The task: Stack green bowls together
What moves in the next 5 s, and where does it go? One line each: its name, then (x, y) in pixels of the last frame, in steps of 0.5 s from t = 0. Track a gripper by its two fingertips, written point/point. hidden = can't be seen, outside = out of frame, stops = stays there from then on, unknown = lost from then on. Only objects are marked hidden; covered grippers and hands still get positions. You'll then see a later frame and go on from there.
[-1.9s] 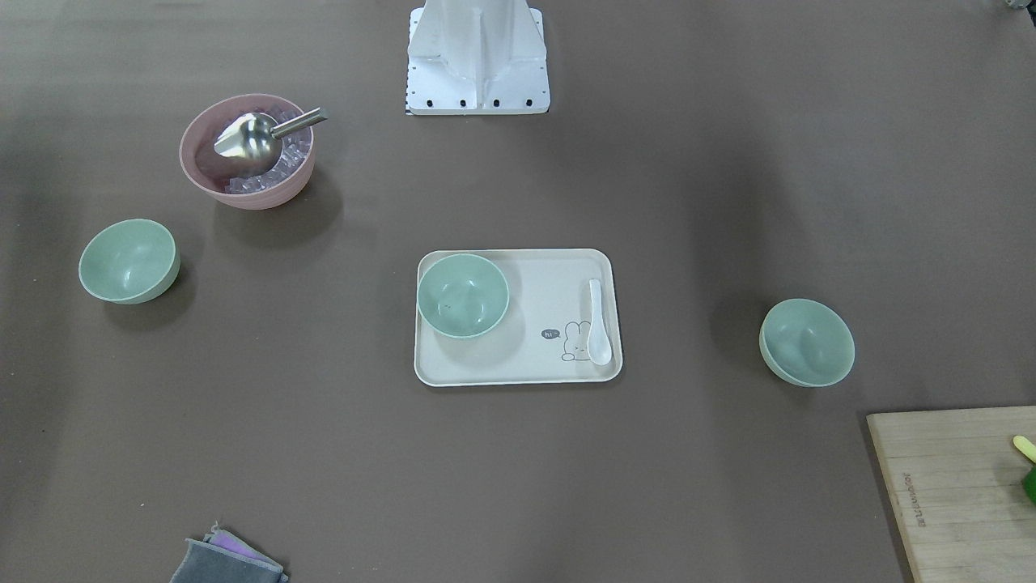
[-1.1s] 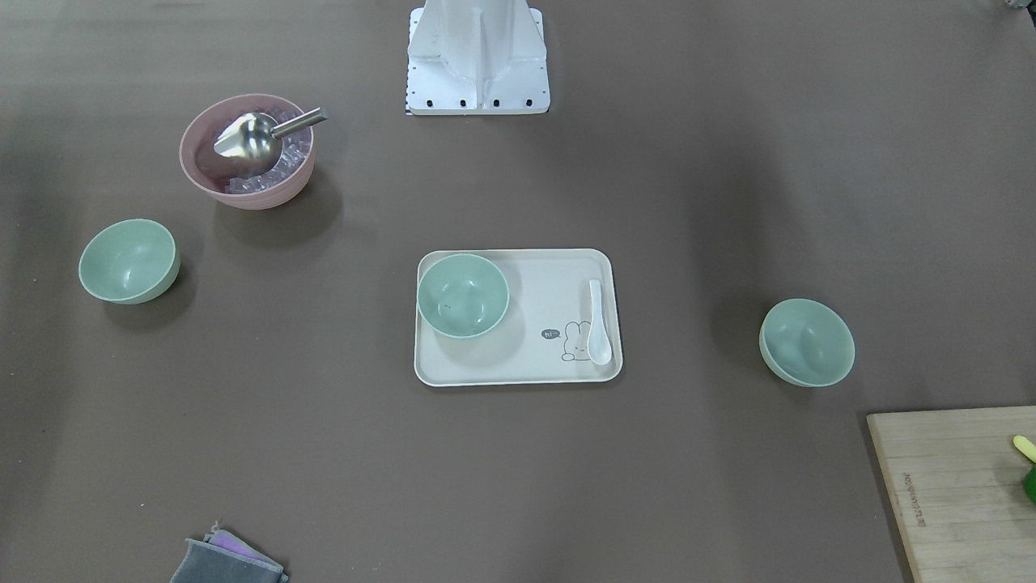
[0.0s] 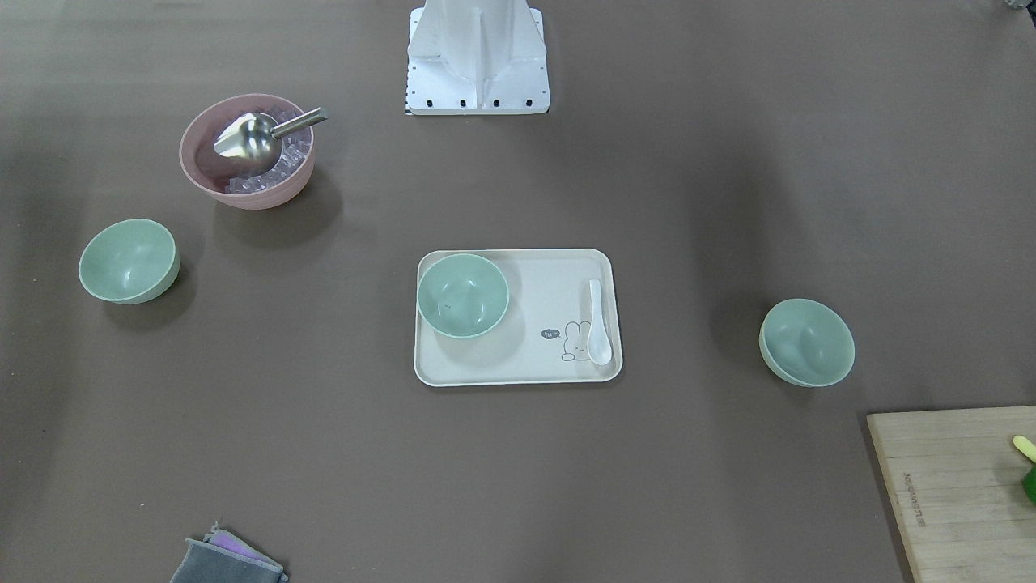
robot's left gripper: outside outside outside outside outside/(1034, 274) (936, 299)/(877, 305) (861, 315)/(809, 319) (862, 323)/(813, 325) (856, 327)/(820, 328) stops

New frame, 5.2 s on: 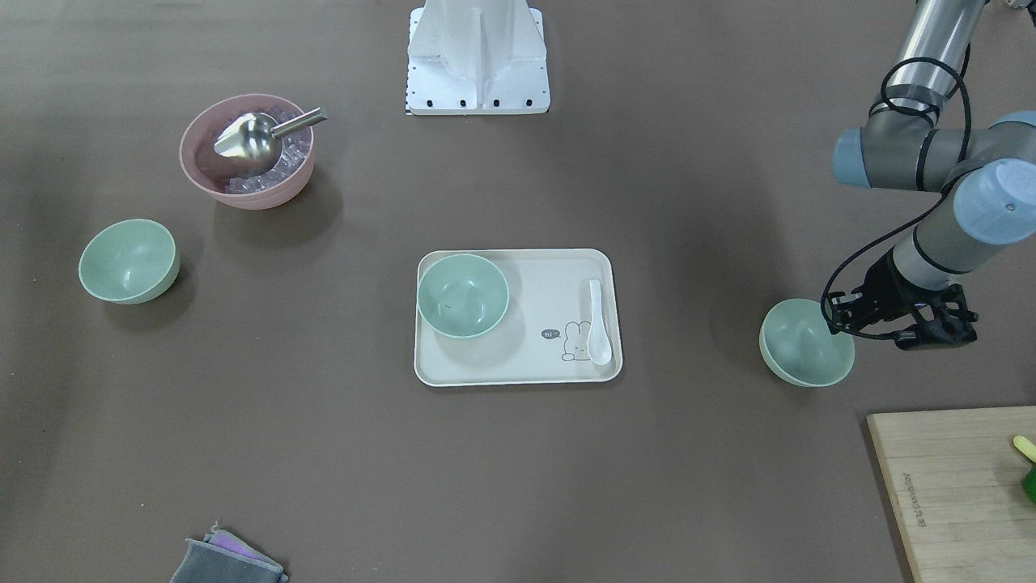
green bowl: (806, 342) (805, 339) (804, 336) (801, 337) (796, 341) (791, 343) (783, 343) (772, 343) (740, 339) (709, 336) (686, 333)
robot's left gripper: (849, 330)/(830, 330) (845, 330)/(833, 331) (840, 331)/(837, 331) (854, 335)/(851, 335) (855, 339)/(852, 339) (835, 337)/(832, 337) (826, 335)/(823, 335) (823, 334)/(820, 334) (785, 330)/(782, 330) (744, 324)/(741, 324) (733, 322)/(730, 323)
robot's right gripper: outside outside outside outside outside (41, 273)/outside (90, 253)/(29, 252) (115, 254)/(57, 252) (121, 258)/(67, 255) (117, 259)/(80, 257) (107, 259)/(92, 258)

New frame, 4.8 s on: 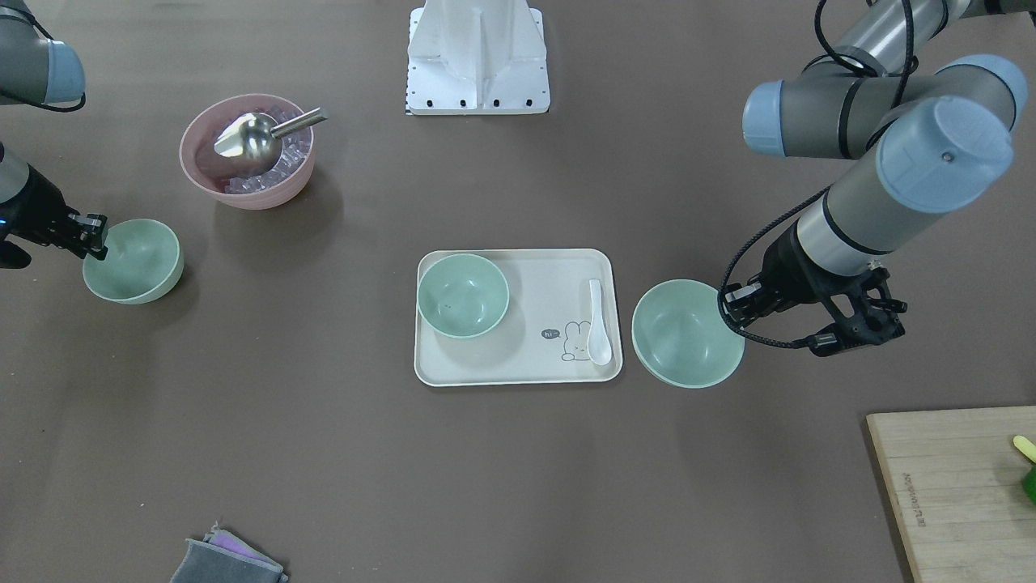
green bowl: (688, 334) (681, 332) (674, 331) (649, 325) (608, 315) (565, 301) (522, 284) (481, 270) (472, 277) (462, 284) (460, 288)
robot's left gripper: (736, 323)/(732, 324) (729, 321)/(726, 322) (724, 321)/(721, 321) (708, 319)/(705, 320) (673, 310)/(670, 311) (592, 283)/(589, 284) (550, 266)/(547, 267) (524, 260)/(522, 261) (508, 269)/(505, 270) (506, 275)/(503, 275) (504, 277)/(502, 278)
robot's right gripper: (108, 259)/(91, 258) (105, 259)/(93, 259) (101, 260)/(94, 259) (100, 258)/(97, 258) (83, 262)/(80, 262) stops

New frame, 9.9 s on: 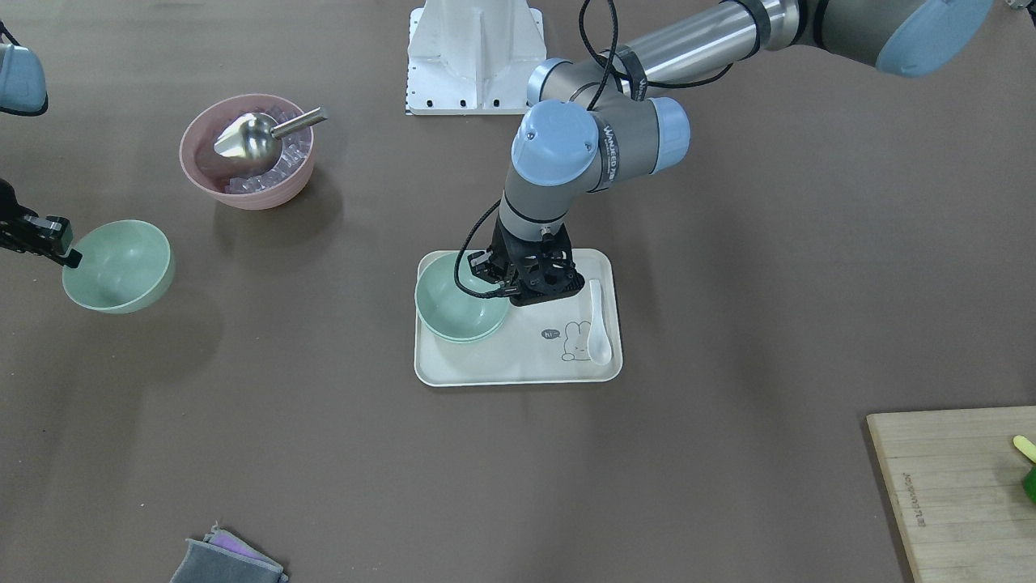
green bowl: (118, 266) (118, 266) (121, 265) (169, 261) (217, 256) (286, 260) (371, 270) (419, 277) (440, 281) (455, 287) (464, 290)
robot's left gripper: (506, 287)/(503, 287) (504, 287)/(502, 288) (521, 283)/(483, 288) (565, 287)/(505, 297) (698, 302)/(634, 305) (765, 311)/(698, 315) stops
robot's right gripper: (80, 265)/(77, 265) (80, 265)/(77, 265) (80, 266)/(77, 265) (97, 269)/(94, 268) (150, 256)/(146, 256) (250, 245)/(247, 245) (336, 264)/(332, 263) (372, 277)/(369, 277) (397, 283)/(393, 283) (415, 287)/(411, 287) (419, 293)/(416, 293)

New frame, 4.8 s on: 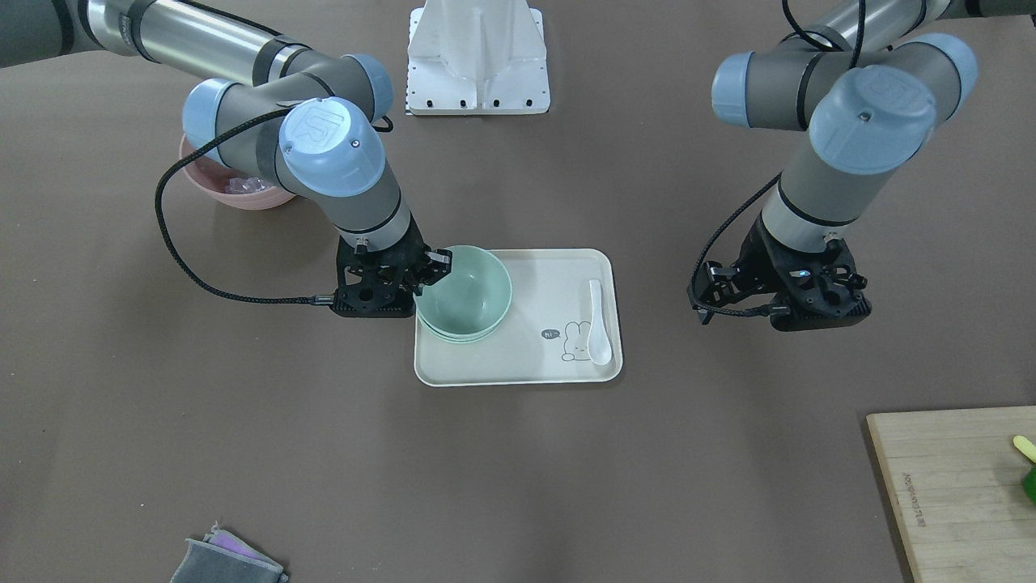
robot's right gripper: (419, 293)/(416, 293) (418, 293)/(415, 293) (418, 294)/(415, 294) (418, 294)/(415, 294) (419, 294)/(416, 294) (420, 294)/(416, 294) (420, 294)/(416, 294) (420, 294)/(417, 294) (432, 293)/(404, 293) (449, 287)/(389, 288) (434, 260)/(369, 261)

